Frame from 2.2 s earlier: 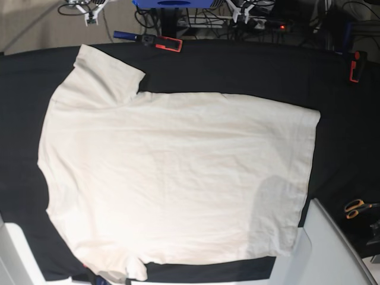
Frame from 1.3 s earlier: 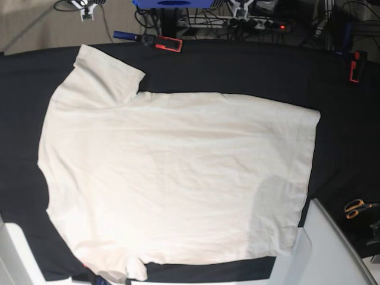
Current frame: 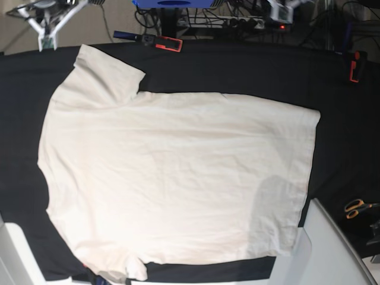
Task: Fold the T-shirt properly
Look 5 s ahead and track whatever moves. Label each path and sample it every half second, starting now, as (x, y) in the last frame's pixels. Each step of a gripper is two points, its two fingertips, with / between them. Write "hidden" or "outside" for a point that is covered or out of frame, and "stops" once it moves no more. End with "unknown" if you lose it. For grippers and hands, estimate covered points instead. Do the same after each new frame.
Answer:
robot's left gripper: (267, 20)/(267, 20) (316, 58)/(314, 58) (321, 63)/(319, 63) (320, 63)/(318, 63) (319, 63)/(317, 64) (338, 69)/(326, 77) (332, 74)/(321, 82) (332, 71)/(321, 79) (333, 72)/(322, 80) stops
robot's right gripper: (61, 24)/(61, 24) (83, 86)/(64, 83) (55, 104)/(43, 93) (67, 104)/(55, 94) (65, 103)/(61, 100) (66, 100)/(65, 100) (69, 97)/(69, 97) (59, 85)/(54, 80) (71, 68)/(63, 61) (80, 64)/(72, 58) (85, 63)/(77, 57)

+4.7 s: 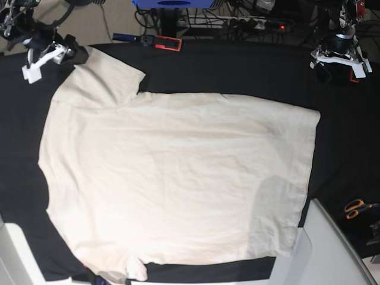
robot's left gripper: (335, 73)/(324, 81) (335, 73)/(324, 81) (336, 65)/(325, 72) (341, 81)/(328, 90) (356, 116)/(345, 126) (333, 105)/(321, 115) (322, 107)/(310, 118) (314, 118)/(302, 129) (306, 127)/(293, 137) (297, 147)/(284, 157) (309, 140)/(301, 146)
robot's right gripper: (81, 64)/(73, 59) (95, 65)/(86, 60) (97, 59)/(97, 59) (97, 59)/(97, 59) (97, 61)/(97, 61) (98, 61)/(97, 61) (98, 61)/(97, 61) (98, 62)/(97, 62) (98, 65)/(97, 64) (98, 66)/(97, 66) (100, 68)/(100, 67)

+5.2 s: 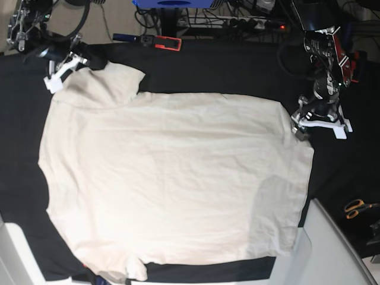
robot's left gripper: (312, 129)/(301, 139) (303, 142)/(288, 153) (299, 136)/(285, 147) (290, 141)/(275, 152) (289, 143)/(274, 154) (270, 153)/(254, 163) (300, 145)/(285, 156) (304, 139)/(290, 151) (287, 146)/(281, 151) (287, 139)/(281, 143) (289, 140)/(283, 145)

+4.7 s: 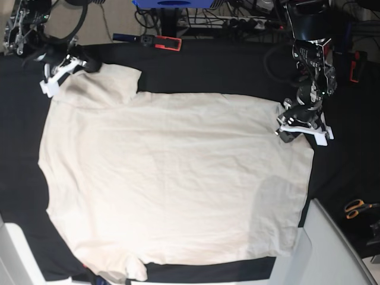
white T-shirt: (168, 173) (168, 173) (168, 173) (169, 172) (177, 165) (179, 162) (178, 160) (177, 158) (176, 162) (175, 169) (176, 179)
robot's left gripper: (291, 136)/(285, 140) (288, 140)/(282, 145) (280, 143)/(279, 144) (314, 132)/(313, 133) (334, 101)/(333, 101) (336, 101)/(335, 102) (335, 101)/(334, 102) (330, 94)/(329, 95) (321, 118)/(319, 119) (320, 137)/(319, 138) (320, 142)/(319, 142)
robot's right gripper: (95, 72)/(95, 72) (95, 72)/(95, 72) (95, 72)/(95, 72) (89, 80)/(89, 80) (89, 67)/(88, 67) (85, 65)/(84, 65) (69, 59)/(68, 59) (72, 68)/(71, 68) (67, 99)/(66, 98) (66, 120)/(66, 119) (71, 142)/(70, 141)

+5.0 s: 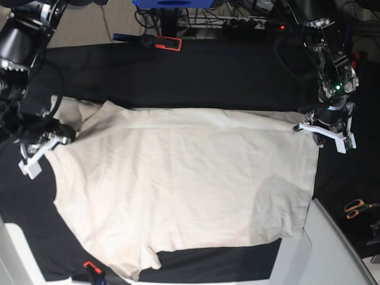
white T-shirt: (176, 179) (177, 182) (177, 185) (177, 187) (177, 187) (177, 188) (178, 189) stops
robot's left gripper: (320, 142)/(319, 142) (316, 148)/(315, 148) (318, 160)/(317, 161) (314, 160)/(313, 160) (314, 160)/(313, 161) (305, 169)/(304, 170) (313, 171)/(312, 171) (318, 169)/(317, 170) (320, 171)/(319, 172) (323, 167)/(316, 171) (348, 169)/(322, 189)
robot's right gripper: (71, 142)/(70, 141) (75, 157)/(75, 157) (76, 172)/(75, 172) (77, 185)/(76, 185) (89, 195)/(88, 194) (86, 197)/(86, 197) (88, 206)/(88, 205) (89, 201)/(88, 201) (89, 204)/(88, 203) (90, 209)/(83, 207) (61, 217)/(43, 207)

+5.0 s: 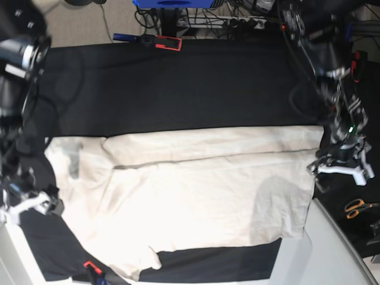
robot's left gripper: (348, 169)/(322, 189) (352, 109)/(323, 123) (335, 89)/(315, 108) (337, 85)/(316, 104) (336, 78)/(311, 94) (335, 79)/(310, 94) (335, 79)/(310, 94) (335, 79)/(310, 95) (336, 96)/(315, 116) (337, 108)/(320, 132) (332, 118)/(315, 142)
robot's right gripper: (61, 217)/(43, 207) (34, 139)/(30, 121) (49, 125)/(51, 111) (43, 138)/(46, 123) (41, 141)/(45, 126) (41, 150)/(45, 135) (42, 152)/(46, 137) (47, 155)/(51, 141) (50, 147)/(50, 146) stops

